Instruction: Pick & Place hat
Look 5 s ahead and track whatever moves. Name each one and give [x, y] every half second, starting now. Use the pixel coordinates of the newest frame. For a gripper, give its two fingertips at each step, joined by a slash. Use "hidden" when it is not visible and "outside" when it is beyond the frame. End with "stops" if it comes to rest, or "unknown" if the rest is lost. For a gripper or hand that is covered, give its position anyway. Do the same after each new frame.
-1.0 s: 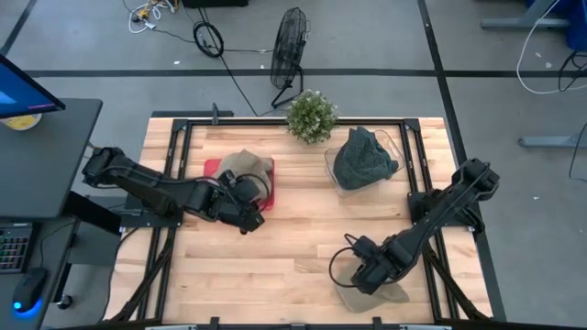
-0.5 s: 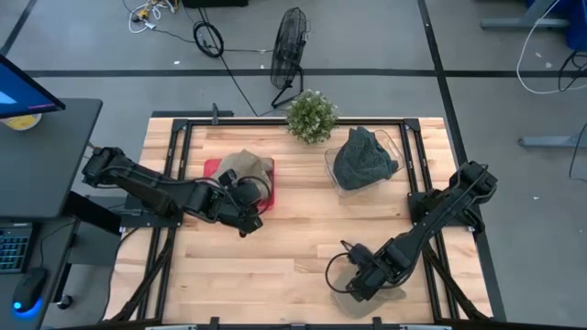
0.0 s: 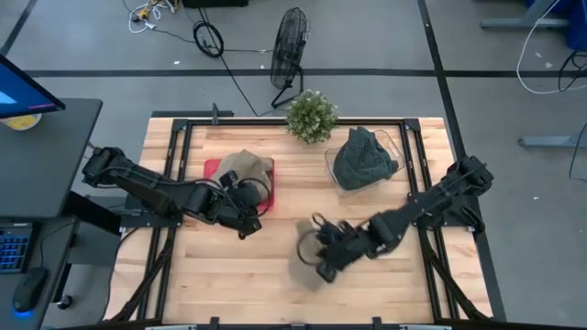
beige cap: [311, 256] [287, 227] [263, 199] [242, 176] [242, 178] [239, 181] [239, 184] [239, 184] [239, 184] [240, 181] [241, 177]
robot's left gripper: [256, 192]/[260, 201] [253, 195]/[255, 203] [243, 179]/[243, 180] [239, 174]/[240, 174] [235, 173]/[236, 174] [229, 163]/[229, 163] [220, 182]/[220, 182] [222, 182]/[225, 184] [214, 186]/[227, 191] [226, 179]/[227, 179] [228, 168]/[228, 168]
robot's right gripper: [319, 257]/[319, 257] [274, 183]/[275, 183] [253, 173]/[254, 172] [243, 179]/[243, 179] [254, 175]/[255, 174] [250, 173]/[253, 168] [286, 173]/[288, 168] [297, 176]/[298, 173] stops

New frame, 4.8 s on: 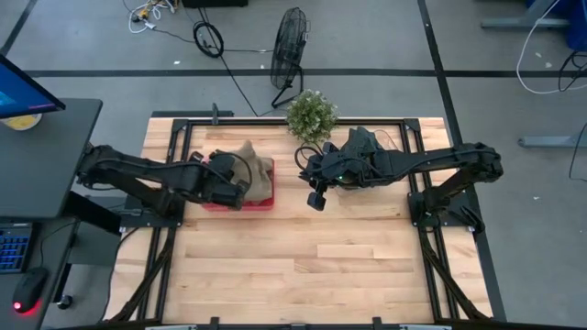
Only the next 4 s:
robot's left gripper: [230, 166]/[230, 166] [233, 177]/[234, 177] [234, 182]/[237, 184] [215, 165]/[219, 169] [213, 175]/[214, 177] [223, 186]/[223, 188] [226, 195]/[226, 197] [224, 195]/[224, 197] [228, 200]/[228, 202]
robot's right gripper: [300, 177]/[301, 174] [300, 177]/[301, 174] [305, 173]/[306, 170] [332, 174]/[332, 171] [352, 185]/[352, 182] [367, 191]/[366, 189] [370, 198]/[370, 196] stops

